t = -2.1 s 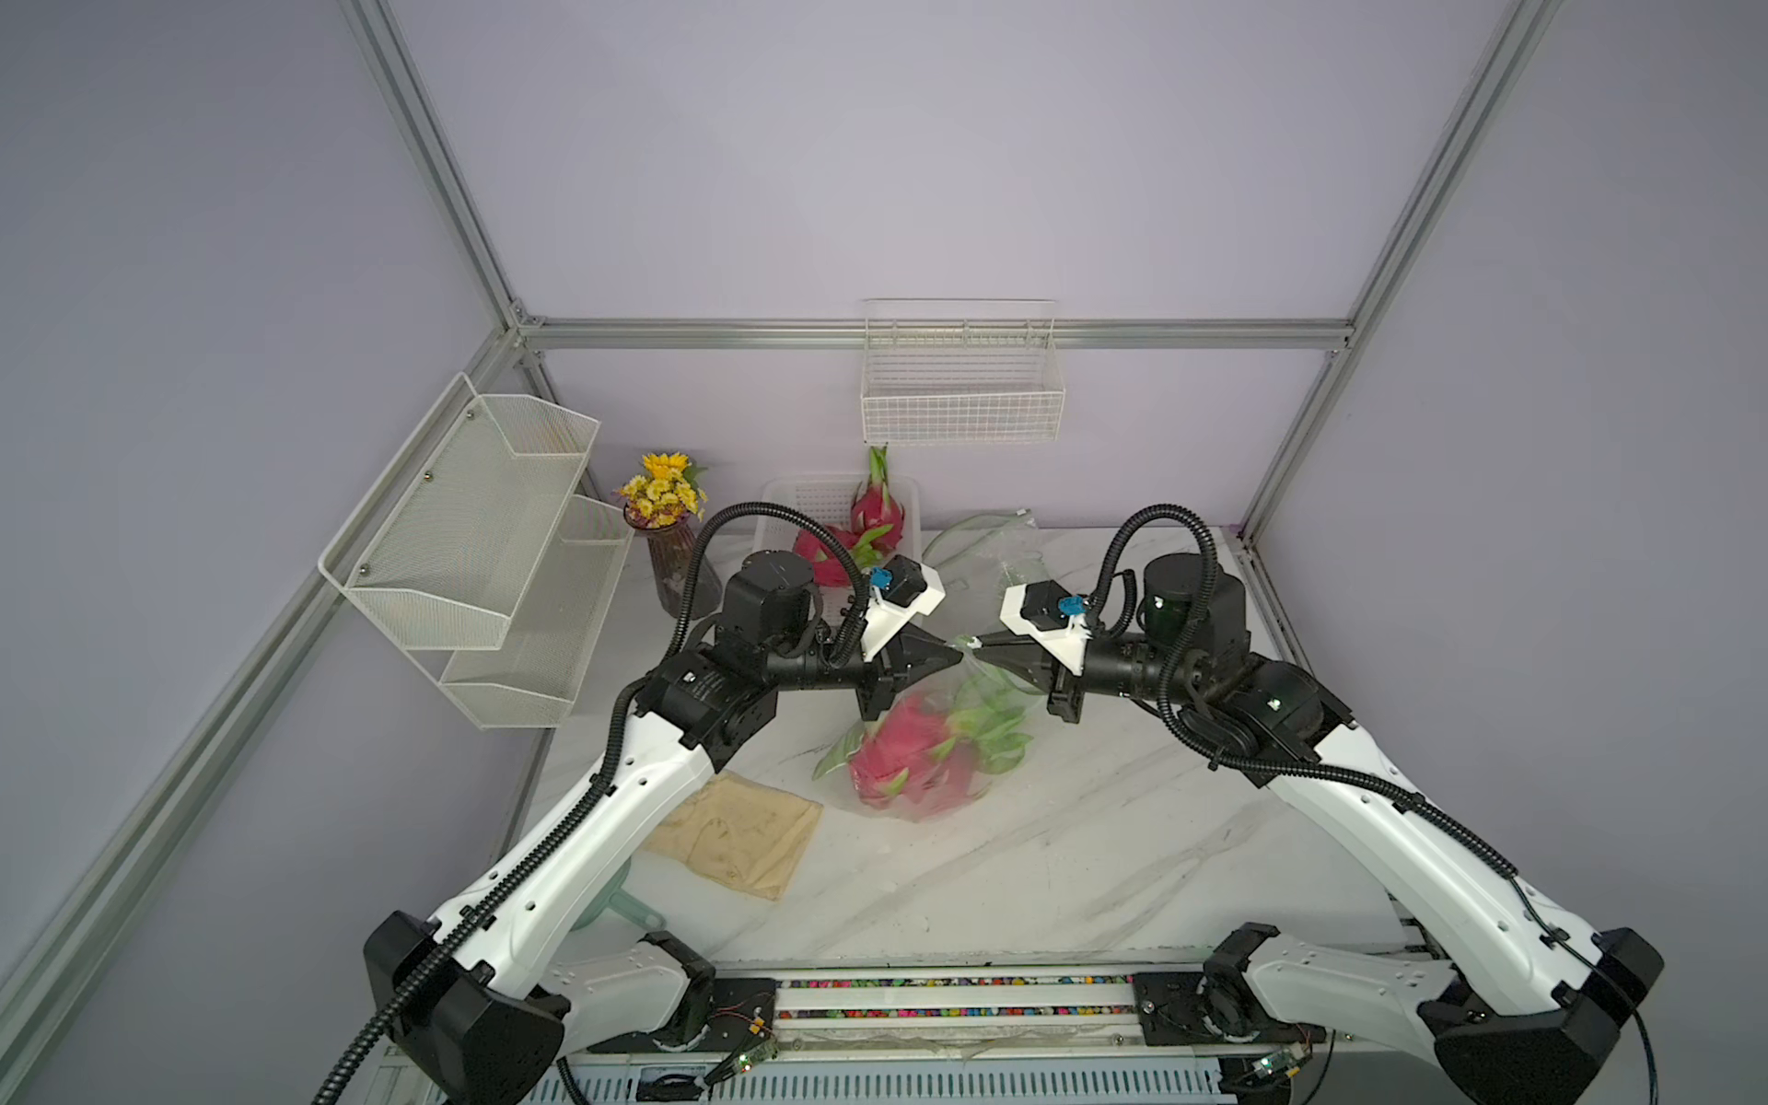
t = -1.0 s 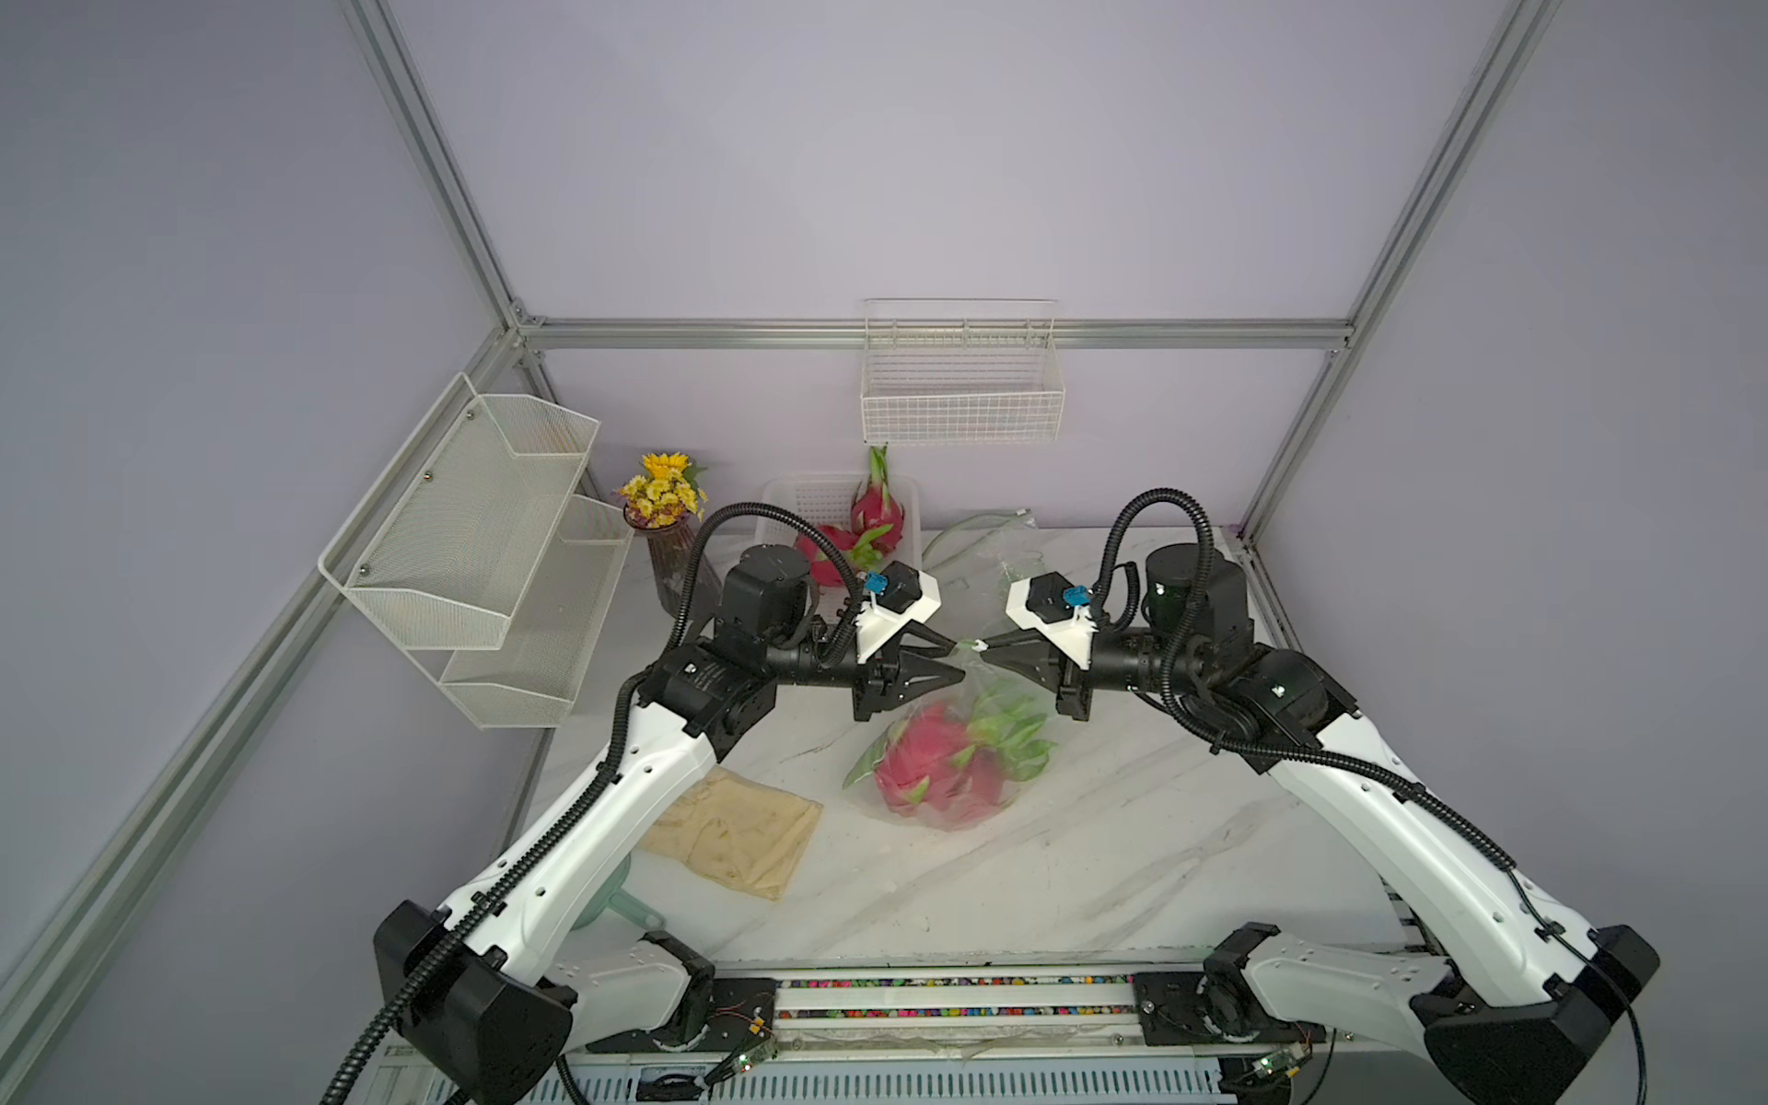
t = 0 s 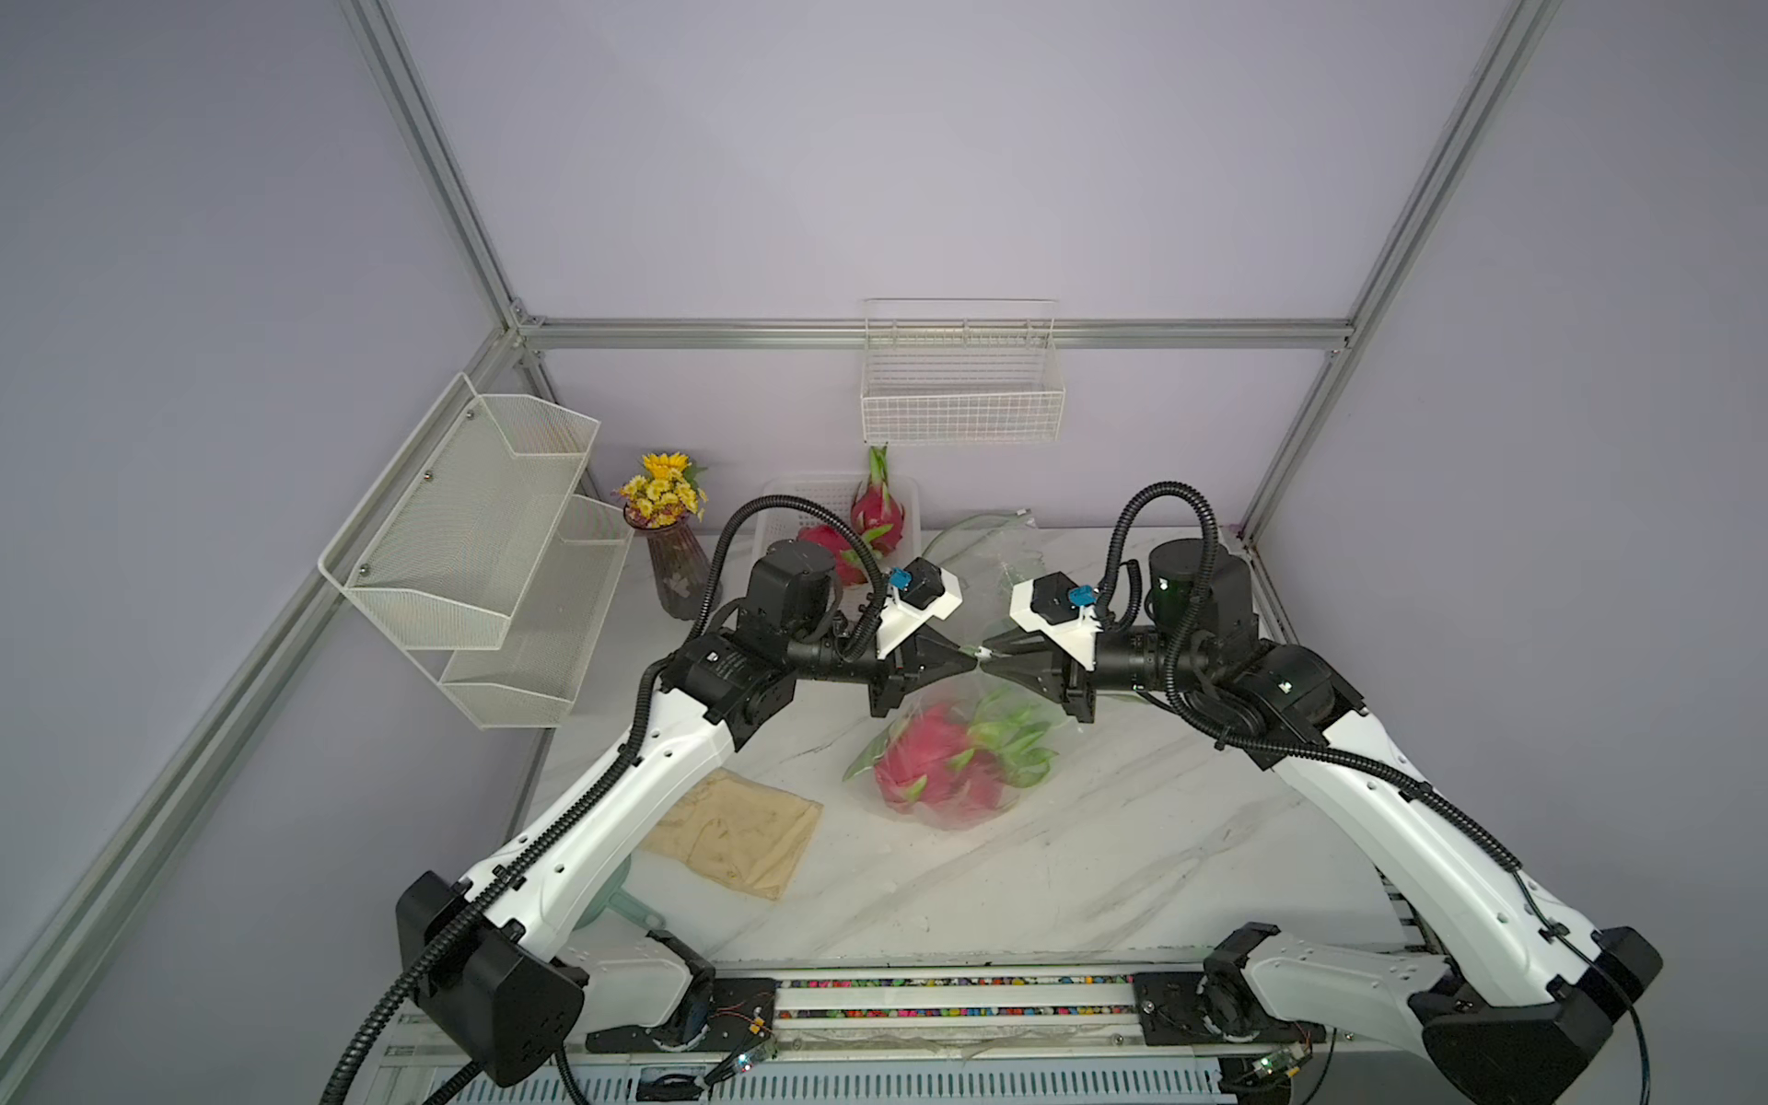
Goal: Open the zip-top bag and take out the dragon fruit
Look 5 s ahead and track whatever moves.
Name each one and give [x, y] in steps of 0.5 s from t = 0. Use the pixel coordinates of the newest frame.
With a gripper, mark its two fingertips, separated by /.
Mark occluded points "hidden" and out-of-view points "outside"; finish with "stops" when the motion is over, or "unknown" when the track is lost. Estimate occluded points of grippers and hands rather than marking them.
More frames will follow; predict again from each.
clear zip-top bag with green seal: [953, 743] [946, 742] [939, 740] [914, 724] [888, 698] [862, 671] [879, 662] [944, 662] [979, 683] [1012, 699] [1005, 711]
pink dragon fruit: [925, 751] [920, 751] [914, 751] [885, 737] [844, 717] [796, 699] [814, 690] [895, 688] [939, 707] [995, 731] [979, 742]
pink dragon fruit: [972, 773] [967, 773] [961, 773] [934, 761] [898, 746] [854, 729] [873, 717] [961, 711] [1004, 716] [1066, 720] [1051, 735]
robot's left gripper: [974, 660]/[975, 662] [974, 659]/[975, 661] [967, 659]/[968, 661] [937, 637]/[938, 639] [869, 594]/[871, 596] [818, 567]/[820, 569] [816, 566]/[818, 568] [851, 583]/[852, 584] [896, 619]/[898, 621] [914, 595]/[934, 626] [980, 636]/[987, 650]
robot's right gripper: [982, 667]/[985, 648] [977, 661]/[978, 655] [979, 658]/[981, 652] [988, 656]/[988, 649] [1005, 637]/[1007, 631] [1015, 635]/[1017, 629] [1023, 629]/[1025, 623] [1061, 586]/[1065, 582] [1083, 612]/[1088, 610] [1082, 626]/[1086, 623] [1070, 639]/[1073, 636]

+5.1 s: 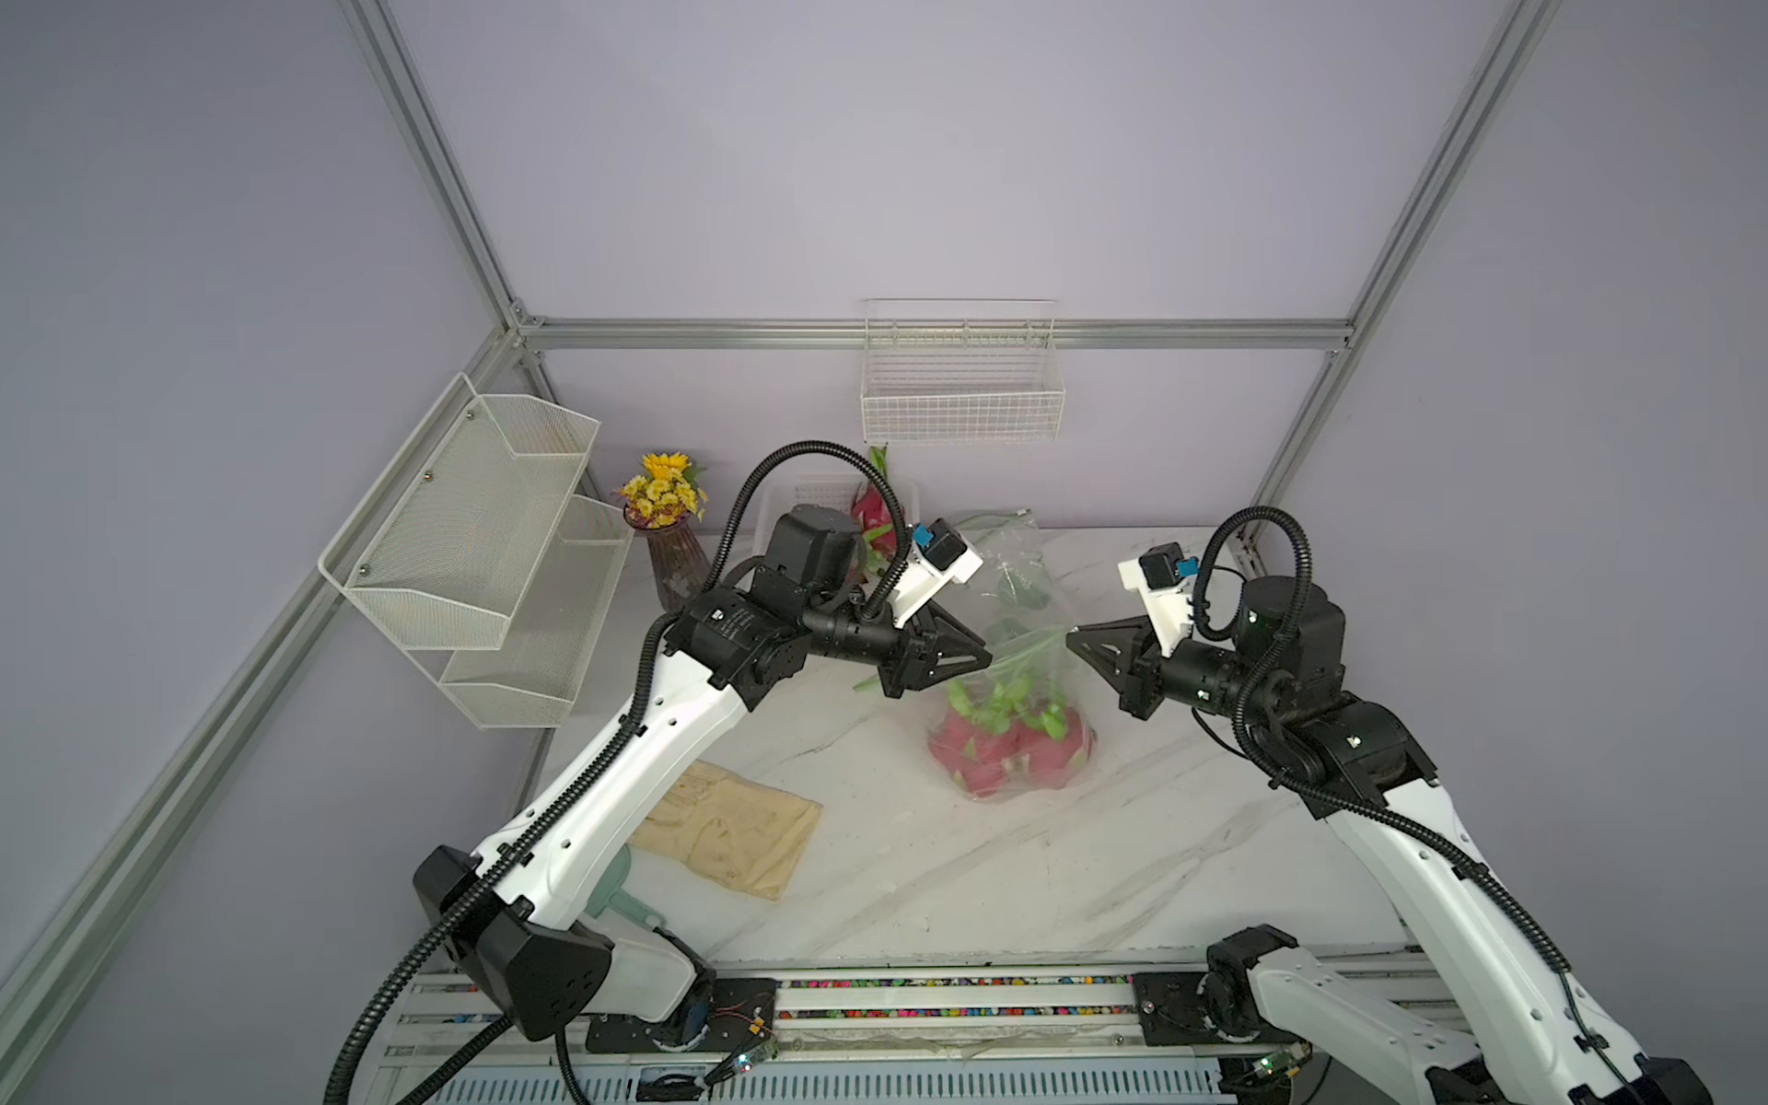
robot's left gripper: [983, 646]/[989, 659] [989, 666]/[994, 671] [975, 652]/[991, 654] [967, 658]/[990, 650] [953, 677]/[979, 682] [963, 690]/[992, 710] [967, 663]/[992, 677] [979, 668]/[981, 669] [976, 651]/[978, 651] stops
robot's right gripper: [1069, 639]/[1072, 636] [1062, 641]/[1066, 638] [1061, 645]/[1064, 641] [1059, 653]/[1062, 649] [1048, 652]/[1051, 649] [1034, 621]/[1037, 617] [1027, 622]/[1030, 618] [1037, 621]/[1049, 612] [1002, 624]/[1033, 627] [978, 631]/[1013, 647] [987, 626]/[1014, 643]

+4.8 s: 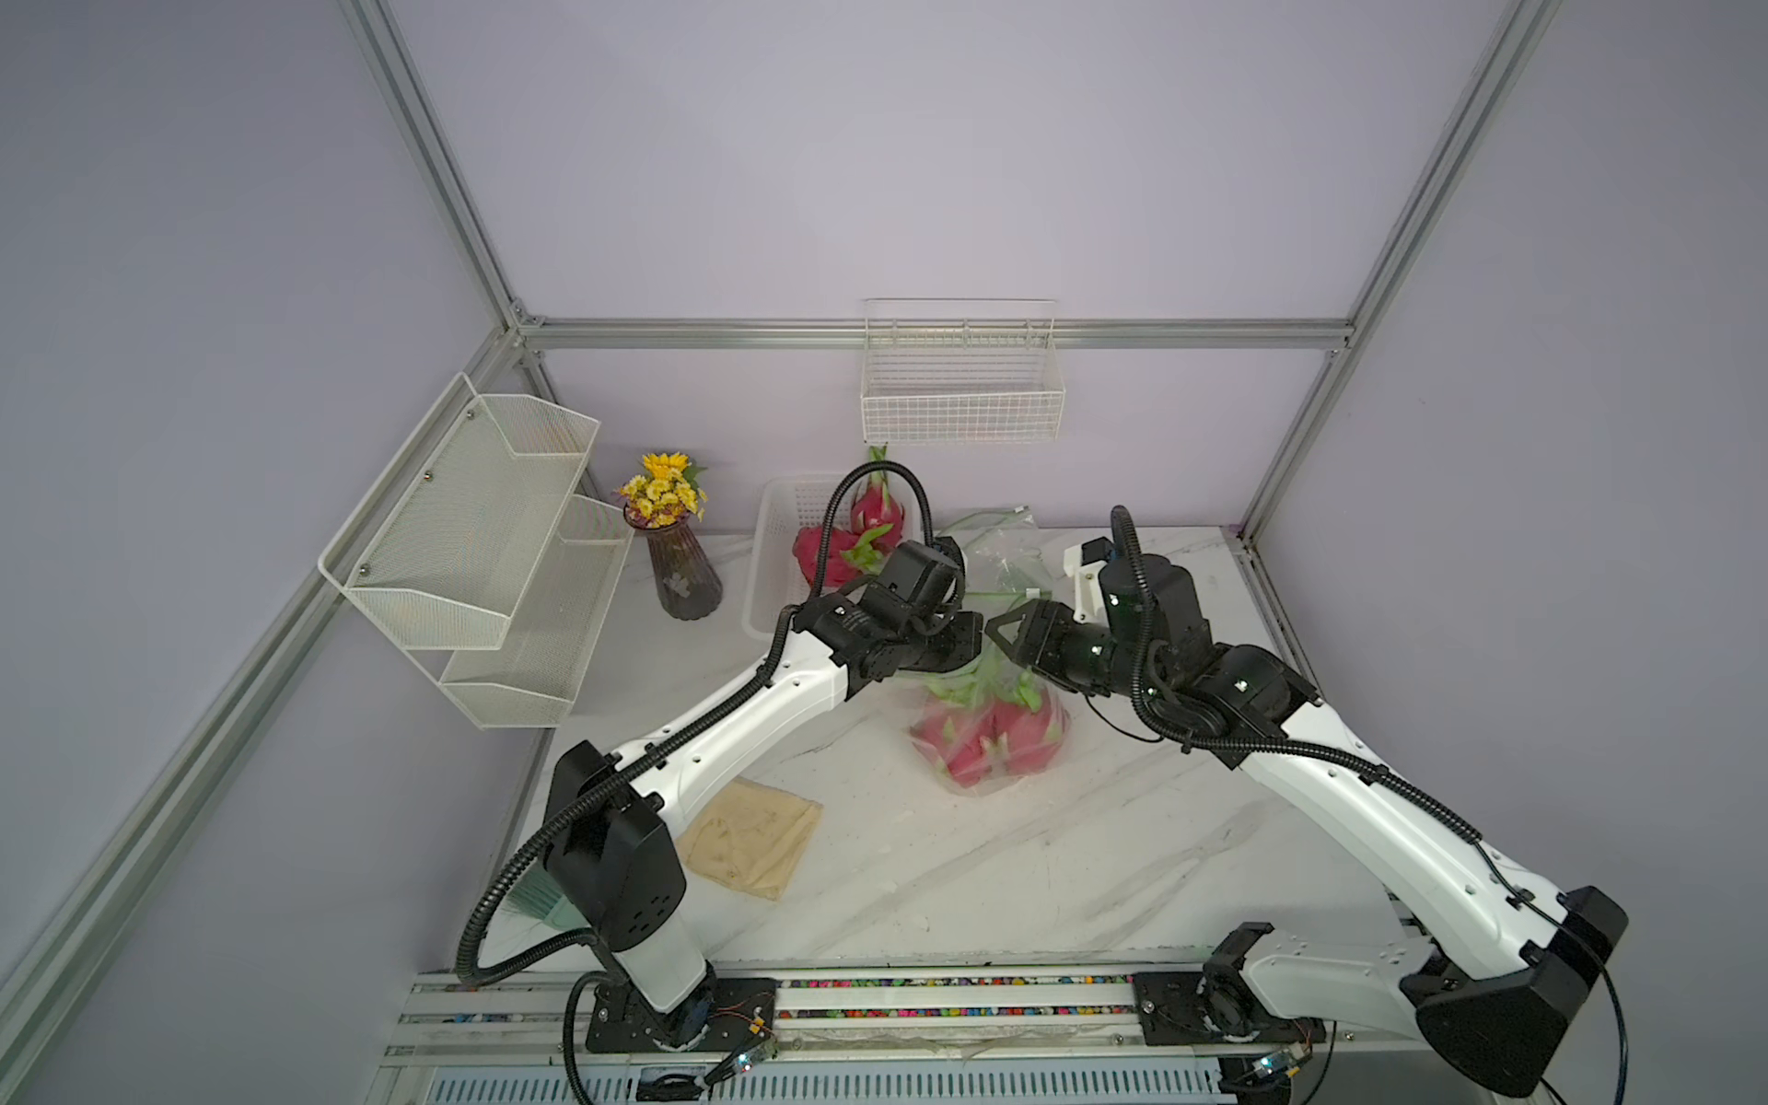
clear zip-top bag with green seal: [986, 707] [987, 709] [993, 709] [1013, 720] [1001, 745] [977, 737] [975, 735] [975, 733] [972, 715] [972, 715] [953, 702]
pink dragon fruit: [956, 738] [956, 736] [962, 734] [981, 743] [980, 776] [967, 767] [964, 765] [962, 763] [953, 743] [956, 715] [954, 664]
pink dragon fruit: [1025, 727] [1025, 726] [1033, 728] [1058, 747] [1051, 761] [1027, 739] [1024, 735] [1025, 735] [1017, 727] [1022, 729] [987, 717]
robot's left gripper: [973, 645]/[975, 646] [973, 647]/[975, 647] [976, 644]/[987, 645] [1000, 644]/[1020, 649] [991, 666]/[1016, 676] [942, 669]/[968, 677] [939, 688]/[966, 696] [965, 705]/[977, 709] [974, 689]/[976, 689] [977, 653]/[979, 654] [977, 599]/[979, 600]
robot's right gripper: [988, 626]/[1015, 642] [983, 635]/[1004, 647] [1001, 634]/[1002, 635] [1038, 643]/[1040, 643] [1015, 672]/[1016, 671] [963, 647]/[964, 646] [961, 648]/[962, 648] [963, 650]/[964, 650] [982, 642]/[983, 642] [984, 643]/[986, 642] [998, 639]/[1000, 639]

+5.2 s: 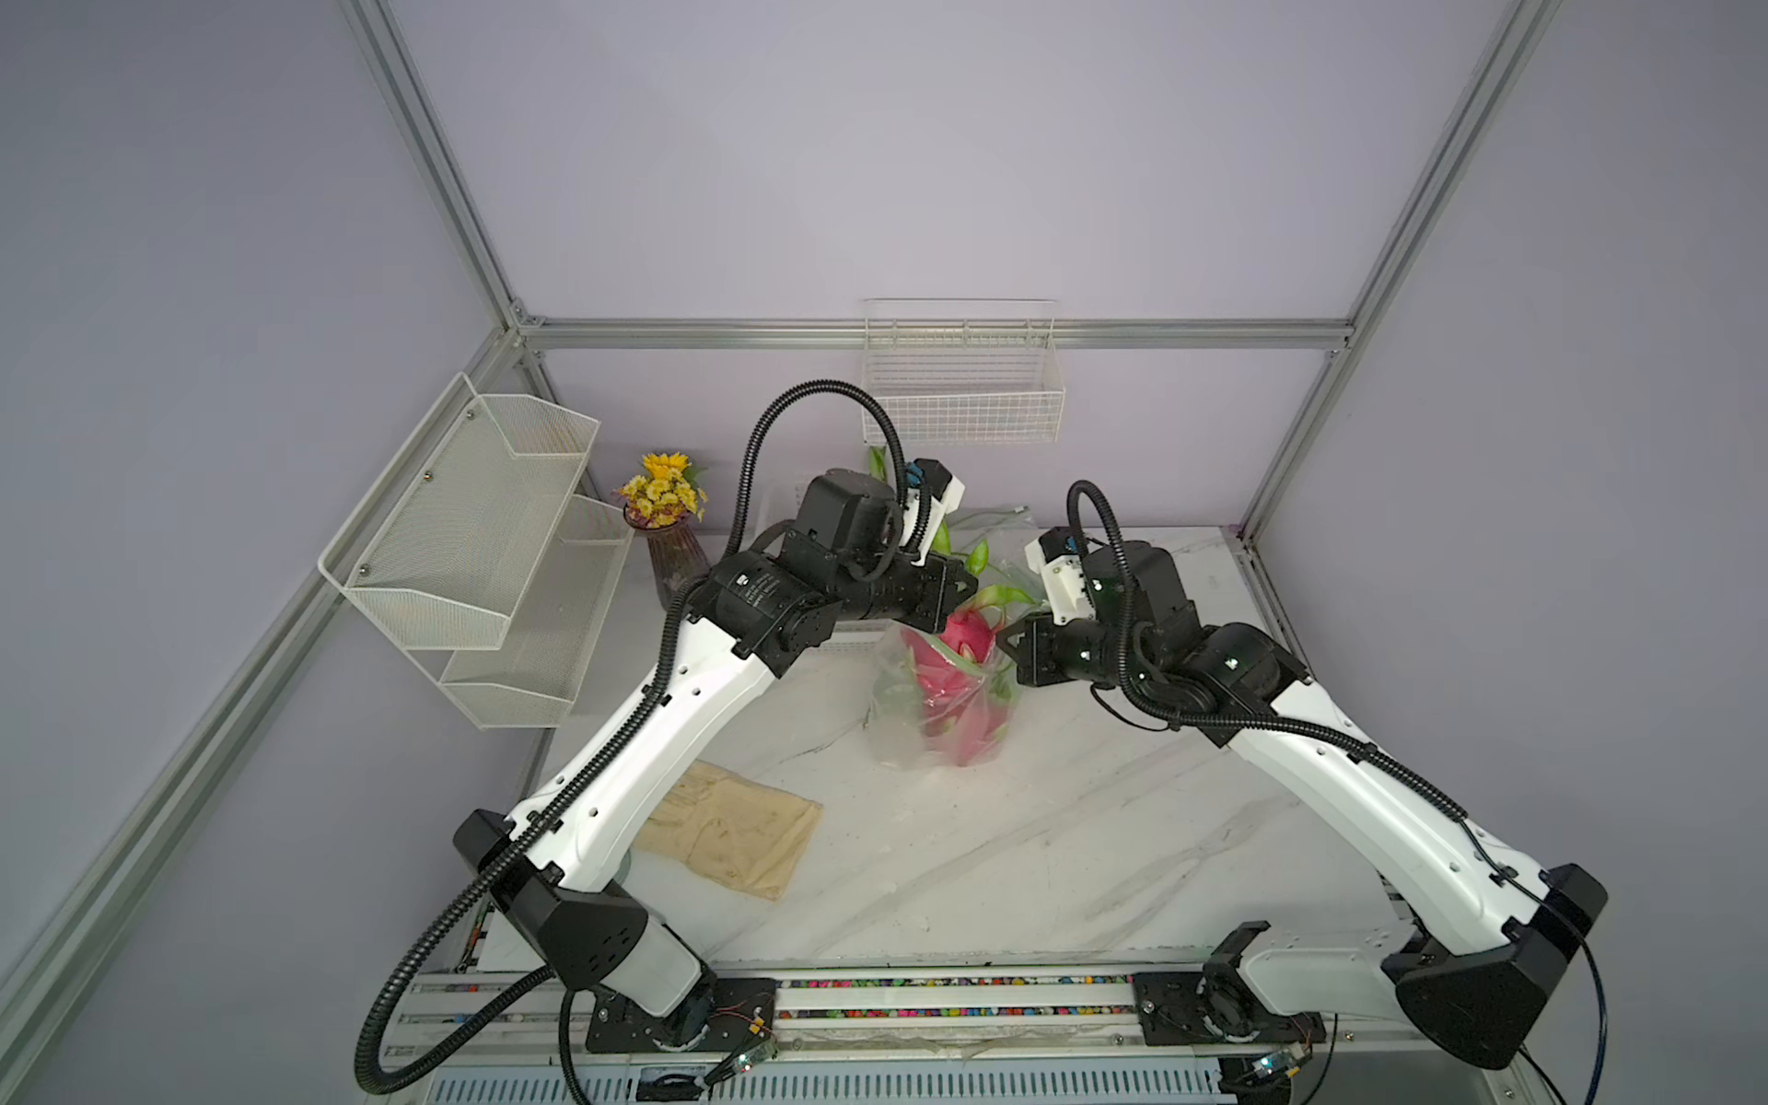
clear zip-top bag with green seal: [945, 696] [950, 696] [950, 685] [950, 677] [950, 674] [957, 670] [975, 662] [990, 656] [1010, 688] [1024, 718] [989, 730]
pink dragon fruit: [953, 644] [950, 605] [959, 547] [870, 492] [809, 533] [808, 574] [802, 597] [807, 608] [807, 608] [807, 608] hidden
pink dragon fruit: [972, 713] [975, 718] [972, 718] [972, 718] [975, 718] [980, 722] [999, 724] [1011, 722] [1038, 752] [1057, 778] [1033, 773]
robot's left gripper: [975, 585]/[977, 586] [961, 542]/[963, 543] [953, 462]/[955, 463] [849, 408]/[851, 408] [795, 463]/[798, 463] [792, 516]/[794, 516] [796, 550]/[798, 550] [786, 563]/[809, 558] [779, 543]/[812, 537] [783, 580]/[816, 577] [798, 599]/[829, 597]
robot's right gripper: [997, 639]/[998, 639] [990, 639]/[992, 639] [987, 647]/[988, 647] [984, 646]/[986, 646] [989, 642]/[991, 642] [993, 641]/[995, 641] [1006, 629]/[1007, 629] [1028, 625]/[1030, 625] [1068, 652]/[1070, 652] [1063, 678]/[1064, 678] [997, 660]/[999, 660]

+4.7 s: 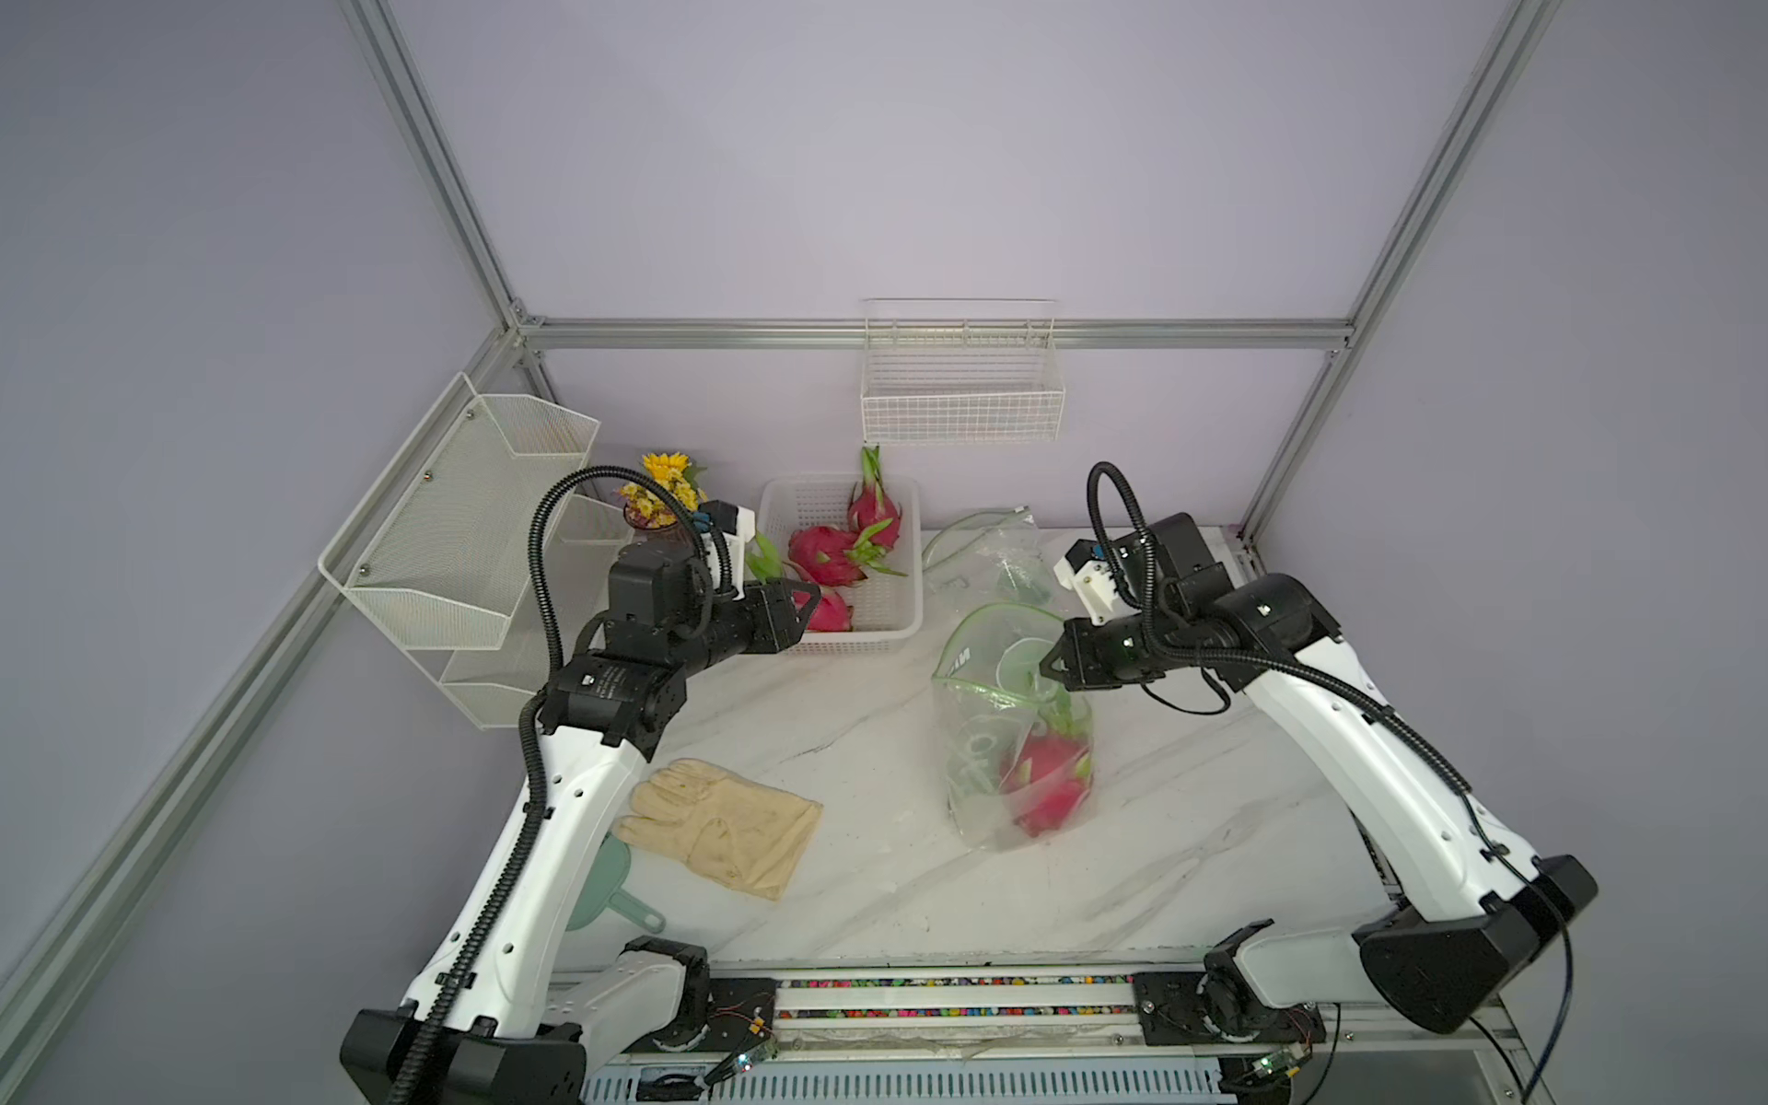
clear zip-top bag with green seal: [1014, 724] [972, 735] [941, 745] [951, 750] [959, 751] [970, 749] [975, 749] [978, 747] [982, 743] [970, 727] [956, 716]
pink dragon fruit: [1047, 776] [1024, 770] [1005, 766] [1005, 769] [1008, 773] [1014, 775] [1017, 776] [1018, 776] [1019, 773] [993, 744] [966, 707]
robot's left gripper: [787, 595]/[820, 592] [820, 594]/[844, 594] [886, 632]/[900, 634] [912, 679]/[925, 679] [928, 699]/[947, 700] [952, 714]/[976, 715] [959, 708]/[981, 708] [966, 706]/[983, 705] [981, 701]/[983, 701] [983, 684]/[985, 684] [970, 658]/[972, 658]
robot's right gripper: [1040, 670]/[1042, 670] [962, 660]/[963, 660] [920, 660]/[922, 660] [937, 662]/[938, 662] [941, 662]/[943, 662] [949, 661]/[950, 661] [950, 661]/[952, 661] [953, 664]/[954, 664] [957, 663]/[958, 663] [972, 658]/[973, 658] [985, 656]/[987, 656]

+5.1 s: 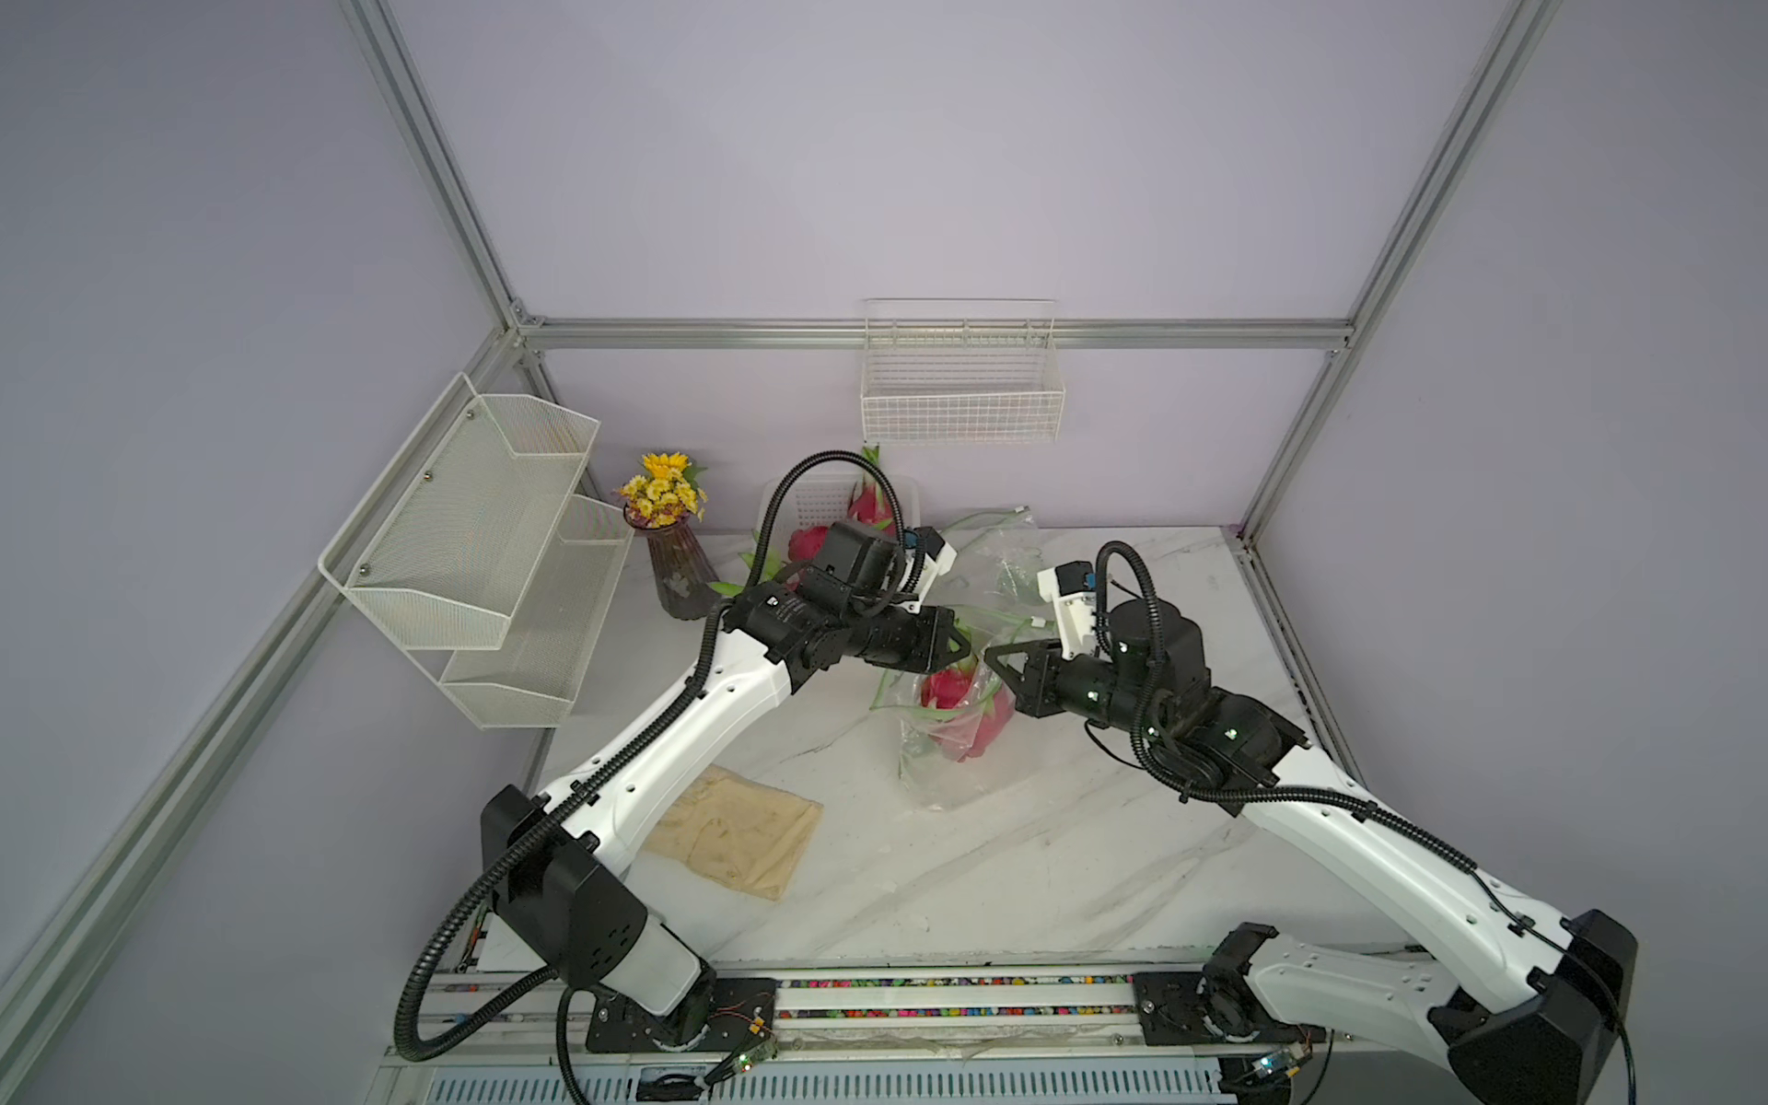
clear zip-top bag with green seal: [953, 715] [935, 685] [925, 667] [922, 647] [918, 662] [955, 664] [996, 657] [1026, 636] [1086, 606] [1118, 579] [1155, 560]
pink dragon fruit: [961, 699] [954, 656] [950, 628] [952, 615] [907, 559] [865, 521] [862, 535] [876, 554] [876, 575] [876, 589] [881, 591]
robot's left gripper: [966, 649]/[968, 649] [957, 608]/[959, 608] [950, 576]/[952, 577] [948, 548]/[950, 549] [915, 485]/[917, 486] [852, 418]/[854, 418] [846, 469]/[847, 469] [865, 502]/[866, 502] [877, 542]/[879, 542] [879, 563]/[880, 563] [880, 573]/[881, 573]
robot's right gripper: [986, 655]/[988, 655] [987, 659]/[989, 659] [988, 661]/[990, 661] [985, 664]/[986, 664] [980, 667]/[982, 667] [1004, 658]/[1005, 658] [1039, 641]/[1041, 641] [1073, 628]/[1074, 627] [1154, 600]/[1156, 600] [1152, 570]/[1154, 571] [1194, 543]/[1196, 543]

